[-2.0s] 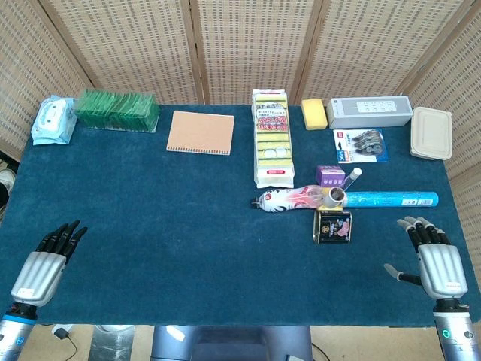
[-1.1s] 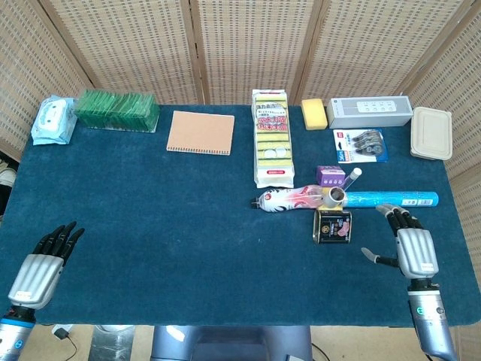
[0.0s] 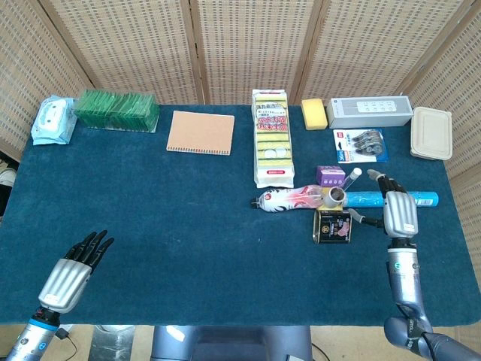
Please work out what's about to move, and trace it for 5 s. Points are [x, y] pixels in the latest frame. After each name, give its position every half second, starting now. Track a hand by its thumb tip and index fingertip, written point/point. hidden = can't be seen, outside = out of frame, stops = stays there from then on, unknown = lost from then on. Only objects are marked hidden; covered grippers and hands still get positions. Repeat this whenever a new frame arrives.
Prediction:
right robot hand: [349, 210]/[368, 171] [343, 205]/[362, 168] [335, 206]/[352, 169] [338, 203]/[349, 173] [338, 200]/[346, 175] [338, 198]/[349, 182] [342, 195]/[355, 184] [340, 194]/[353, 184] [338, 193]/[351, 186] [336, 195]/[344, 187] [337, 194]/[343, 188]

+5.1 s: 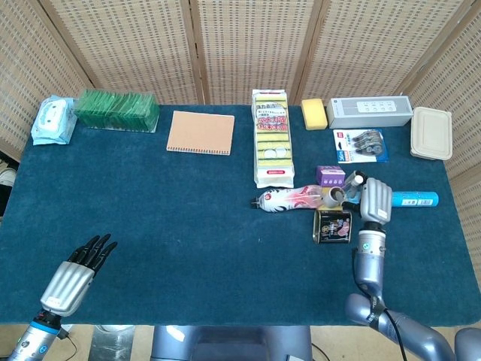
clear test tube with white cap: [347, 188] [347, 189] [349, 191] [350, 193] [353, 193] [358, 191] [367, 192] [373, 198] [374, 209] [377, 219] [368, 231]
right robot hand: [337, 193]/[343, 189] [337, 193]/[344, 189] [339, 194]/[347, 187] [341, 194]/[349, 187] [346, 194]/[354, 187] [350, 192]/[359, 185] [357, 191]/[365, 187] [357, 195]/[367, 197] [358, 208]/[368, 210] [361, 217]/[371, 219] [349, 229]/[360, 231]

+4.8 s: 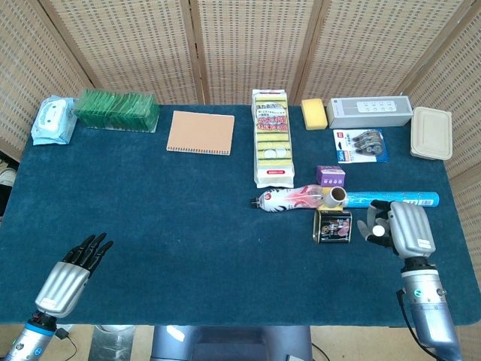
clear test tube with white cap: [377, 225] [354, 241] [348, 248] [344, 252] [342, 245] [343, 246] [336, 247] [336, 224] [339, 199] [342, 188] [343, 188]
left robot hand: [102, 252]/[113, 241] [101, 250]/[111, 240] [101, 251]/[112, 240] [101, 251]/[112, 240] [104, 253]/[114, 242] [106, 253]/[116, 242] [107, 254]/[118, 244] [114, 260]/[125, 250] stops
right robot hand: [358, 222]/[370, 225] [334, 239]/[346, 240] [330, 245]/[341, 246] [327, 250]/[337, 251] [326, 242]/[336, 244] [328, 247]/[337, 247] [320, 244]/[331, 245] [316, 220]/[327, 221] [321, 197]/[332, 197] [325, 188]/[336, 186] [331, 185]/[340, 185]

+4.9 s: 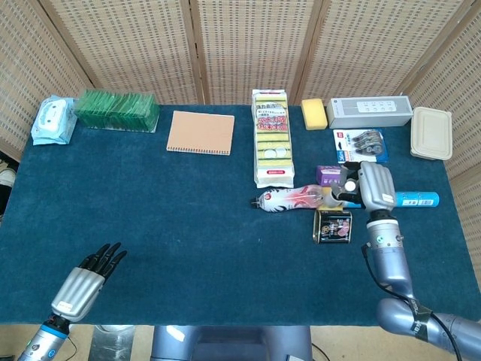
clear test tube with white cap: [344, 187] [337, 191] [330, 192] [328, 192] [329, 193] [333, 191] stops
left robot hand: [115, 261]/[126, 251] [115, 261]/[126, 251] [115, 261]/[126, 251] [115, 261]/[126, 251] [115, 261]/[126, 251] [115, 261]/[126, 251] [114, 261]/[125, 251] [114, 261]/[125, 251] [113, 260]/[124, 250] [112, 259]/[123, 250] [106, 259]/[116, 248]
right robot hand: [332, 184]/[341, 185] [324, 189]/[334, 187] [320, 191]/[327, 186] [319, 192]/[324, 185] [319, 193]/[323, 182] [323, 193]/[326, 171] [331, 193]/[334, 163] [343, 193]/[346, 160] [362, 201]/[364, 166] [377, 240]/[383, 204] [383, 272]/[388, 235]

